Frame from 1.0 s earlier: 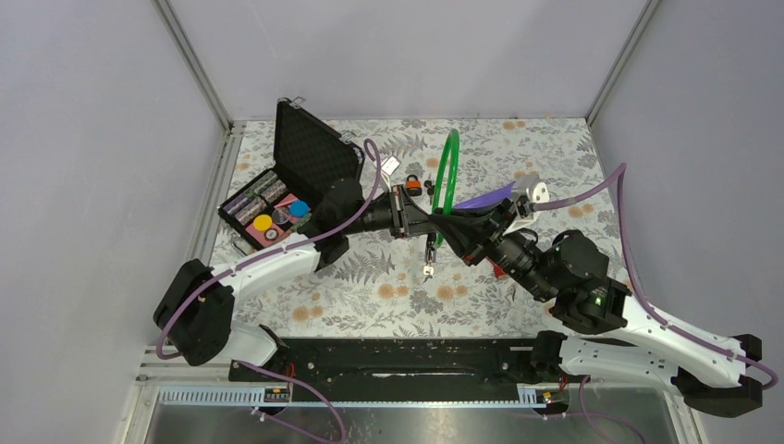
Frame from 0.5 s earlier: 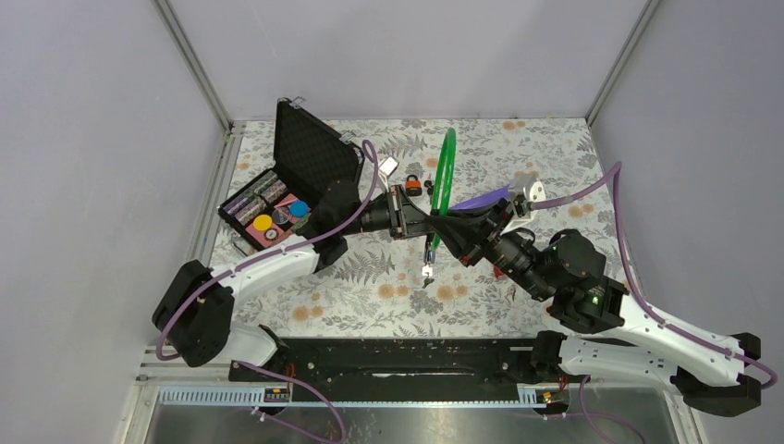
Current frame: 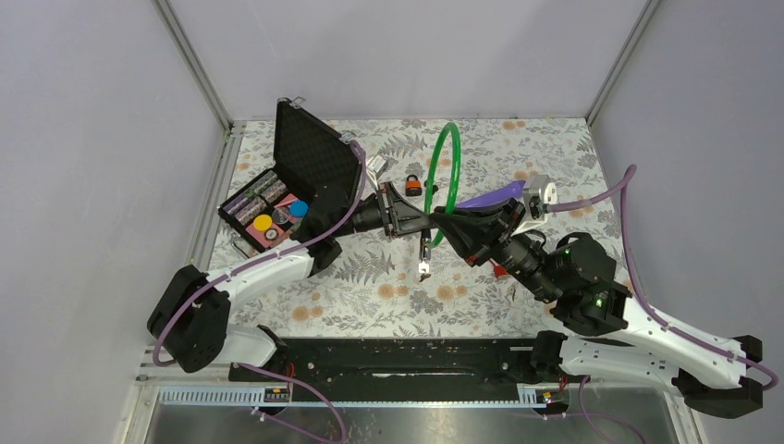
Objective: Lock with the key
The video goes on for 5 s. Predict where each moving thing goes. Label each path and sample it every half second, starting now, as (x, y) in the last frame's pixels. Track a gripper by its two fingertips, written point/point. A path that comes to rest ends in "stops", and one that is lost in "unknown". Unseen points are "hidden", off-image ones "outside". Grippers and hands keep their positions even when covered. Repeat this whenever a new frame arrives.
green cable lock: (442, 188) (440, 186) (437, 182) (437, 180) (434, 180) (428, 171) (421, 164) (416, 158) (414, 155) stops
small silver keys: (424, 272) (420, 269) (417, 270) (413, 269) (410, 267) (410, 263) (412, 254) (413, 248) (412, 245) stops
robot's left gripper: (438, 223)/(438, 222) (434, 219)/(434, 218) (431, 221)/(431, 220) (428, 218)/(428, 216) (424, 216)/(424, 215) (420, 211)/(420, 209) (420, 205)/(419, 204) (418, 195)/(417, 194) (417, 193)/(417, 191) (417, 193)/(417, 191) (410, 192)/(410, 190)
robot's right gripper: (431, 210)/(433, 207) (430, 211)/(433, 209) (424, 194)/(427, 192) (429, 195)/(432, 193) (426, 200)/(429, 197) (433, 213)/(451, 200) (417, 237)/(439, 215) (403, 252)/(421, 239) (406, 244)/(414, 240) (408, 241)/(410, 240) (411, 237)/(412, 237)

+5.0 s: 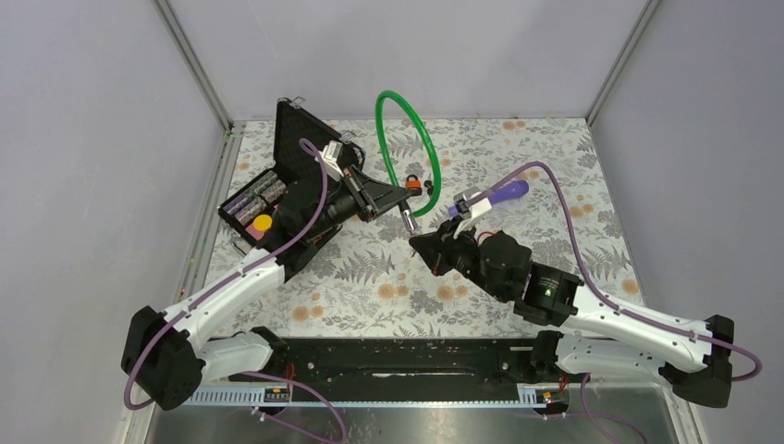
green cable lock: (408, 156) (409, 156) (404, 152) (397, 157) (387, 152) (367, 147) (395, 214) (409, 248) (408, 252) stops
small silver keys: (415, 242) (413, 237) (413, 234) (408, 240) (403, 250) (417, 257) (419, 247) (414, 248) (404, 259) (396, 269) (396, 271)
robot's left gripper: (409, 192)/(409, 191) (401, 195)/(402, 194) (397, 190)/(398, 189) (391, 197)/(393, 196) (381, 191)/(382, 190) (360, 184)/(362, 183) (380, 254)/(382, 254) (369, 273)/(379, 271) (344, 256)/(376, 249) (310, 229)/(344, 219) (270, 239)/(304, 230)
robot's right gripper: (412, 237)/(413, 237) (412, 236)/(413, 235) (410, 233)/(411, 232) (407, 243)/(408, 242) (407, 252)/(407, 251) (420, 259)/(421, 258) (435, 239)/(436, 239) (411, 260)/(412, 259) (403, 273)/(404, 273) (399, 267)/(418, 263) (500, 230)/(536, 235)

